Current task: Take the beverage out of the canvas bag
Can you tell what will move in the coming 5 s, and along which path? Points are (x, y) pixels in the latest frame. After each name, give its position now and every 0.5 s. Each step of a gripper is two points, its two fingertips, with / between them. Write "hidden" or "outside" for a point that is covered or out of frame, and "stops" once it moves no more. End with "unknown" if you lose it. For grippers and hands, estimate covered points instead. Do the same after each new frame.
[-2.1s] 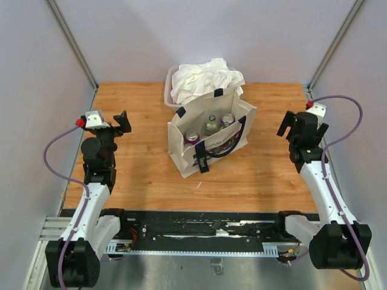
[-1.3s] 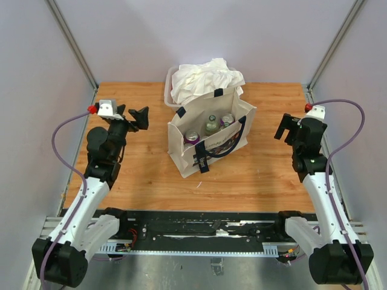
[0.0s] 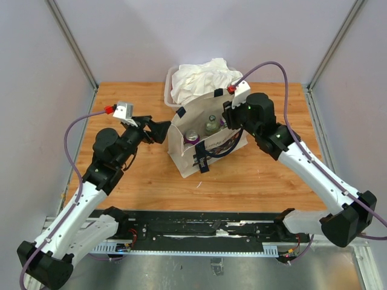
canvas bag: (210, 133) (210, 133) (210, 134) (209, 137) (210, 142) stops
red soda can: hidden (206, 146) (206, 147) (205, 148) (205, 148) (204, 148) (204, 148) (204, 148) (205, 148) (207, 145) (221, 125)
robot's left gripper: (152, 117)/(170, 121) (167, 124)/(181, 128) (181, 136)/(191, 138) (185, 149)/(185, 149) (184, 159)/(184, 159) (183, 165)/(183, 165) stops
robot's right gripper: (222, 114)/(229, 111) (214, 131)/(220, 127) (215, 141)/(220, 137) (219, 154)/(224, 150) (220, 163)/(224, 160) (217, 170)/(223, 167) (204, 156)/(220, 147) (201, 150)/(216, 142) (198, 149)/(210, 142) (200, 147)/(212, 140) (216, 123)/(231, 113)

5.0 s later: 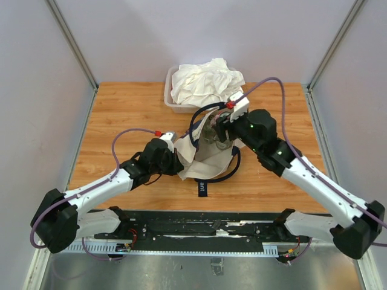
red soda can: (221, 125) hidden (273, 137) (273, 139) (273, 142) (273, 141) (273, 141) hidden (273, 141) stops
robot's right gripper: (214, 124)/(228, 115) (269, 111)/(287, 109) (271, 134)/(287, 135) (267, 135)/(281, 137) (266, 137)/(282, 140) (268, 124)/(290, 128) (231, 108)/(241, 103) (211, 127)/(224, 118) (214, 127)/(230, 119) (218, 123)/(233, 117) (216, 123)/(228, 118)

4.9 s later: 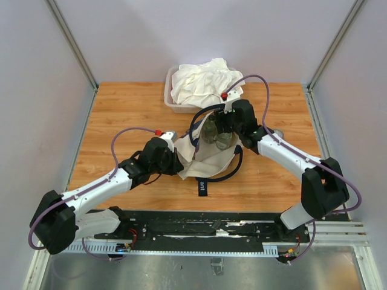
clear glass bottle: (224, 137) (224, 137) (224, 137) (224, 137) (227, 127) (253, 118) (280, 139) (280, 163) (276, 161) stops
robot's right gripper: (216, 123)/(228, 118) (217, 125)/(228, 121) (219, 127)/(227, 124) (219, 126)/(224, 124) (221, 117)/(226, 114) (248, 97)/(255, 94) (281, 122)/(288, 121) (283, 147)/(289, 148) (278, 145)/(285, 146) (271, 141)/(292, 144) (264, 107)/(281, 106)

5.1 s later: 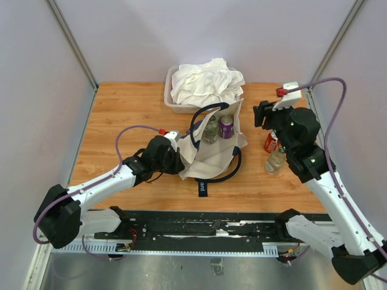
clear glass bottle: (210, 129) (210, 129) (210, 129) (210, 129) (211, 130) (213, 131) (225, 120) (261, 106) (263, 124) (259, 140) (257, 147)
robot's right gripper: (254, 107)/(269, 104) (219, 122)/(227, 117) (207, 128)/(220, 121) (206, 124)/(217, 119) (207, 119)/(212, 117) (209, 119)/(213, 117) (223, 107)/(228, 104) (262, 94)/(269, 92) (268, 114)/(274, 113) (258, 128)/(263, 127) (256, 136)/(262, 135)

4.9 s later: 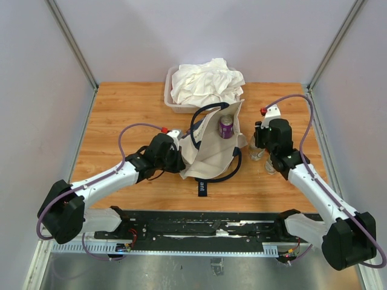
robot's right gripper: (256, 133)/(262, 132) (257, 134)/(263, 134) (253, 129)/(271, 127) (232, 101)/(235, 99) (222, 118)/(223, 117) (217, 126)/(220, 124) (214, 128)/(233, 119) (215, 124)/(235, 117) (216, 122)/(235, 116) (221, 120)/(235, 117) (221, 121)/(234, 118)

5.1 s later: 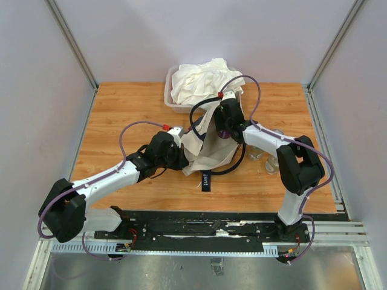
purple soda can: (224, 128) (223, 127) (223, 127) hidden (257, 176) (254, 173) stops
robot's left gripper: (188, 162)/(188, 163) (188, 164)/(188, 164) (187, 164)/(188, 164) (186, 164)/(186, 164) (186, 164)/(186, 164) (186, 164)/(187, 164) (186, 163)/(186, 163) (183, 159)/(184, 159) (182, 159)/(182, 159) stops
robot's right gripper: (220, 123)/(233, 119) (215, 120)/(229, 113) (232, 123)/(249, 113) (255, 151)/(273, 144) (251, 167)/(267, 163) (249, 167)/(264, 164) (246, 163)/(267, 160) (243, 140)/(257, 136) (210, 141)/(226, 130) (200, 138)/(218, 130) (192, 135)/(209, 128)

